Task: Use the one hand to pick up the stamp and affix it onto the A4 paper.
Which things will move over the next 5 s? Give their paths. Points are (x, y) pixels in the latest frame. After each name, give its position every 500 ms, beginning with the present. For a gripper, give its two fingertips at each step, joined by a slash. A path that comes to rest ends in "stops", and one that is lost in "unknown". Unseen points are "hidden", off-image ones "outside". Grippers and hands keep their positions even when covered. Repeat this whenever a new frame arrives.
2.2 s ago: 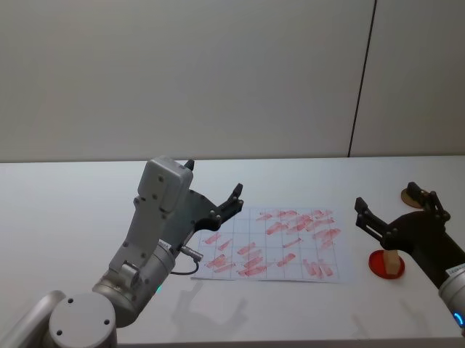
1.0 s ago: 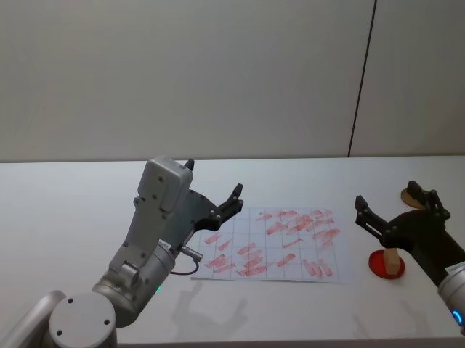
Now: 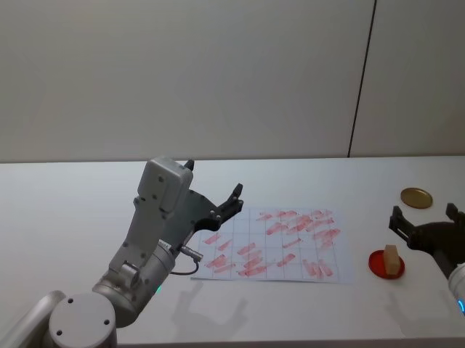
wooden stamp: (392, 260) (389, 260) (389, 260) (390, 260) (391, 260) (391, 260) (390, 260) (393, 261) (393, 237) (371, 220) (349, 215)
robot's right gripper: (388, 218)/(438, 214) (391, 231)/(439, 230) (388, 243)/(434, 243) (380, 253)/(424, 252) (374, 259)/(414, 258) (377, 263)/(398, 262) (382, 266)/(391, 266) (384, 267)/(394, 267) (384, 243)/(394, 243) (363, 206)/(373, 205) (341, 224)/(350, 223)

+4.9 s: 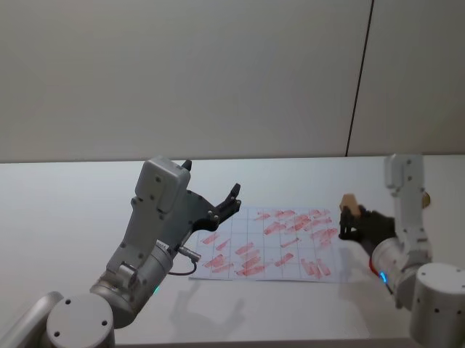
wooden stamp: (349, 210) (345, 236) (341, 252) (340, 256) (339, 261) (337, 258) (339, 230) (355, 201) (384, 209) (408, 221) (408, 246)
robot's right gripper: (343, 219)/(353, 218) (340, 244)/(349, 242) (335, 258)/(344, 256) (333, 267)/(342, 266) (333, 269)/(341, 268) (332, 270)/(341, 268) (330, 235)/(339, 234) (347, 191)/(356, 191) (382, 202)/(392, 202) (401, 229)/(412, 229) (399, 253)/(409, 253)

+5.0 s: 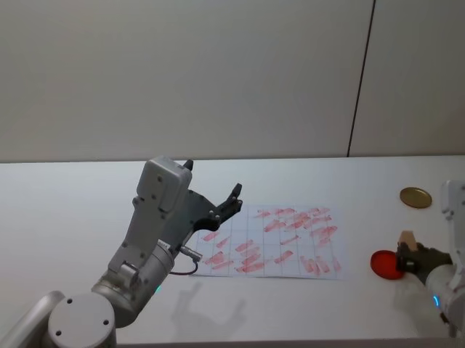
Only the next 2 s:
wooden stamp: (408, 246) (402, 258) (400, 265) stops
robot's right gripper: (399, 253)/(409, 253) (392, 261)/(403, 261) (380, 255)/(410, 254) (375, 227)/(419, 226) (379, 194)/(425, 190)

